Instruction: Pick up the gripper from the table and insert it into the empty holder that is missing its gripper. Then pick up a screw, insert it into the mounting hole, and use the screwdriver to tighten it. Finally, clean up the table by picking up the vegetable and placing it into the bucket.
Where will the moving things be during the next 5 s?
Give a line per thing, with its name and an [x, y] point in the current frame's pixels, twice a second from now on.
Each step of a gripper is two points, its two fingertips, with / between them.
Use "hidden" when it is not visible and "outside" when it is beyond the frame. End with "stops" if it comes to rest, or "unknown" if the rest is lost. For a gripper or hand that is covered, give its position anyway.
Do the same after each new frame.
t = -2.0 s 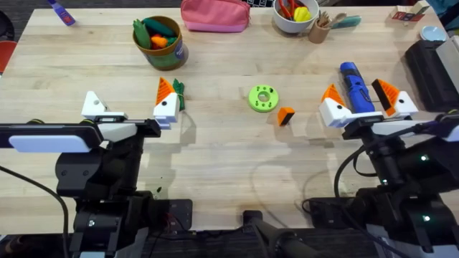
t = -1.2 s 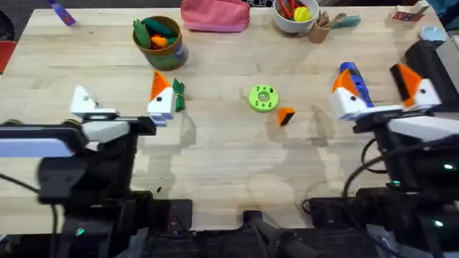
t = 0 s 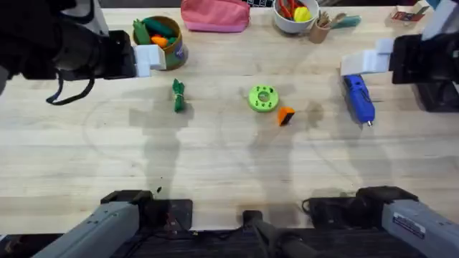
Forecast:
left gripper: [75, 61]/[159, 61] [105, 75]/[176, 80] [131, 84]/[184, 92] [155, 90]/[188, 99] [167, 93]/[183, 101] [159, 71]/[176, 78] [129, 63]/[191, 70] [115, 50]/[190, 58] [82, 34]/[174, 39] [88, 32]/[178, 41] [93, 30]/[183, 42]

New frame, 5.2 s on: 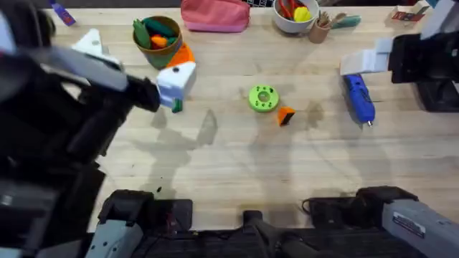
left gripper: [95, 29]/[185, 42] [117, 51]/[198, 70] [139, 73]/[210, 97] [165, 88]/[224, 122] [181, 96]/[232, 140] [183, 98]/[234, 143] stops
right gripper: [346, 69]/[418, 71] [346, 69]/[418, 71] [346, 69]/[418, 71] [346, 69]/[418, 71] [346, 69]/[418, 71] [346, 69]/[418, 71] [346, 69]/[418, 71] [346, 69]/[418, 71] [332, 77]/[400, 78] [310, 89]/[369, 89] [287, 102]/[338, 101]

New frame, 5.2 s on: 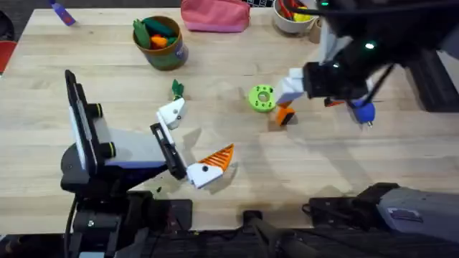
orange ribbed gripper finger: [285, 116] [285, 116] [285, 116] [285, 116] [285, 116] [285, 116] [280, 111] [267, 99] [255, 86] [236, 83] [229, 84]
right gripper: [278, 108]/[326, 105] [268, 111]/[312, 108] [263, 113]/[303, 110] [267, 116]/[302, 114] [272, 117]/[299, 115] [278, 117]/[294, 116] [279, 112]/[285, 113] [270, 98]/[276, 103] [262, 84]/[266, 93] [249, 79]/[252, 90] [244, 81]/[247, 90]

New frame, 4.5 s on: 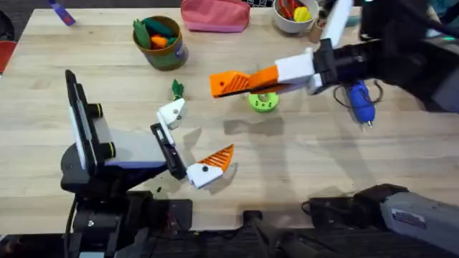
orange ribbed gripper finger: [234, 84] [229, 84] [238, 92] [223, 97] [212, 104] [207, 111] [204, 115] [204, 115] [204, 115] [202, 114] [193, 112]
right gripper: [247, 80]/[251, 91] [244, 82]/[248, 90] [251, 89]/[254, 99] [235, 94]/[240, 103] [224, 99]/[229, 109] [219, 105]/[224, 114] [216, 109]/[222, 118] [216, 109]/[221, 118] [215, 109]/[221, 118] [214, 108]/[219, 118] [208, 104]/[213, 115]

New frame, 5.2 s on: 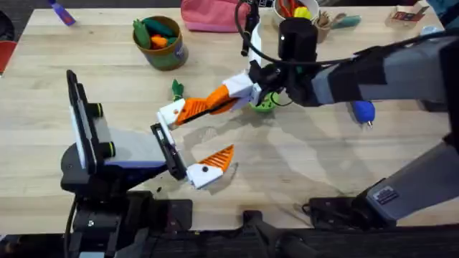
left gripper: [184, 99]/[234, 144] [184, 99]/[233, 143] [184, 99]/[233, 143] [183, 99]/[232, 143] [184, 100]/[233, 144] [184, 99]/[232, 143] [194, 102]/[233, 143] [206, 107]/[234, 144] [211, 108]/[234, 144] stops
right gripper: [205, 102]/[211, 113] [199, 105]/[204, 115] [196, 105]/[203, 115] [196, 105]/[203, 115] [197, 107]/[204, 117] [197, 106]/[202, 116] [195, 102]/[203, 116] [193, 98]/[203, 116] [215, 88]/[234, 105] [252, 74]/[285, 89] [272, 69]/[310, 82]

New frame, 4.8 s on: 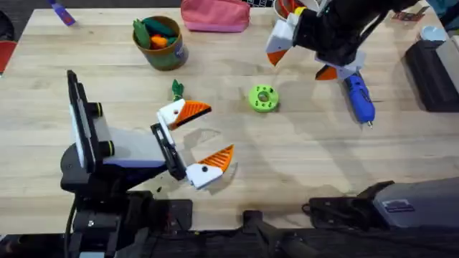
right gripper: [275, 66]/[316, 79] [269, 74]/[302, 86] [263, 82]/[289, 93] [259, 88]/[280, 97] [260, 90]/[279, 98] [262, 90]/[279, 97] [265, 91]/[276, 96] [268, 91]/[273, 95] [270, 91]/[273, 93] [270, 91]/[273, 93] [279, 63]/[282, 64]

